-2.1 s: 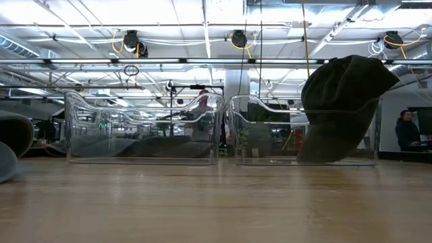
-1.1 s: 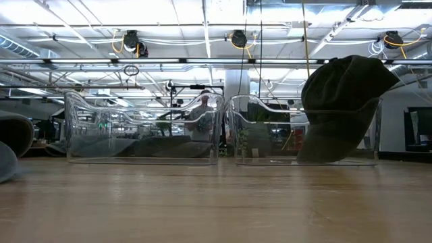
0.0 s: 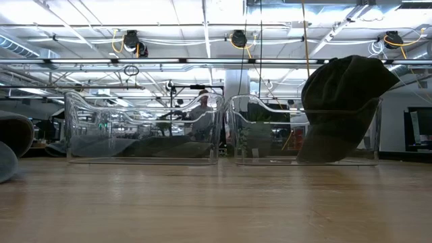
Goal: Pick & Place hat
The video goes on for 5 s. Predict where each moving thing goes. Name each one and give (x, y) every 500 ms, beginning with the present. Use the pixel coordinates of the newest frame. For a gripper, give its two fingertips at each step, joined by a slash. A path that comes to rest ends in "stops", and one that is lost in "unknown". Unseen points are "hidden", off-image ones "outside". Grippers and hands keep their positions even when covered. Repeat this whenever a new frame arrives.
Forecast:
black baseball cap: hidden hidden hidden hidden (197, 4) (171, 10) (182, 8) (195, 8) (200, 9) stops

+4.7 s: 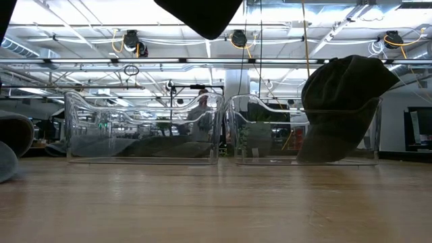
black baseball cap: (202, 9) (205, 8) (223, 4) (242, 2) (242, 5) (261, 14) (272, 34) (284, 55) (297, 78) (307, 97) (309, 101)
robot's right gripper: outside outside outside outside outside outside outside (269, 13)/(270, 13) (278, 46)/(279, 47) (289, 64)/(291, 64) (289, 56)/(300, 60)

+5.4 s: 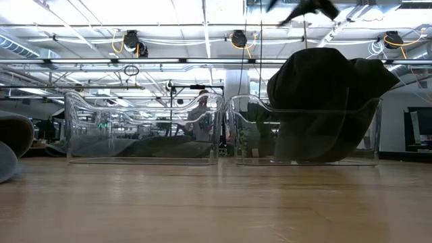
black baseball cap: (309, 101) (309, 101) (311, 104) (315, 111) (317, 115) stops
robot's left gripper: outside outside outside outside outside outside outside (159, 17)/(166, 8) (163, 58)/(174, 54) (168, 84)/(180, 80) (161, 107)/(170, 106)
robot's right gripper: (267, 18)/(277, 28) (231, 37)/(231, 38) (273, 67)/(273, 67) (316, 75)/(316, 75) (329, 88)/(329, 88) (295, 42)/(295, 42) (268, 18)/(271, 23) (256, 2)/(262, 15) outside/(263, 5) outside outside

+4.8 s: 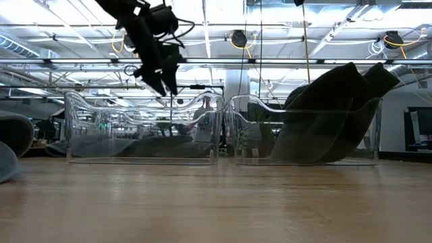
black baseball cap: (165, 147) (165, 147) (165, 147) (165, 147) (165, 147) (170, 139) (182, 116) (200, 80) hidden hidden hidden
robot's left gripper: (165, 97)/(176, 96) (158, 117)/(164, 118) (158, 125)/(157, 129) (158, 139)/(157, 144) (158, 142)/(157, 143) (160, 133)/(160, 133) (168, 100)/(168, 100) (179, 65)/(179, 65) (189, 16)/(189, 16) outside outside
robot's right gripper: outside outside outside outside outside outside outside outside outside/(264, 2) outside outside

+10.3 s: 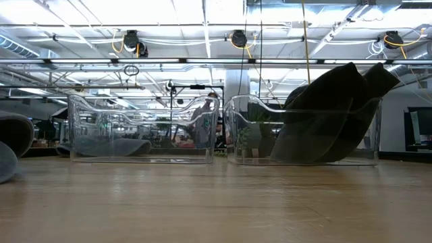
robot's left gripper: outside outside outside outside outside outside outside outside outside outside (166, 3)/outside

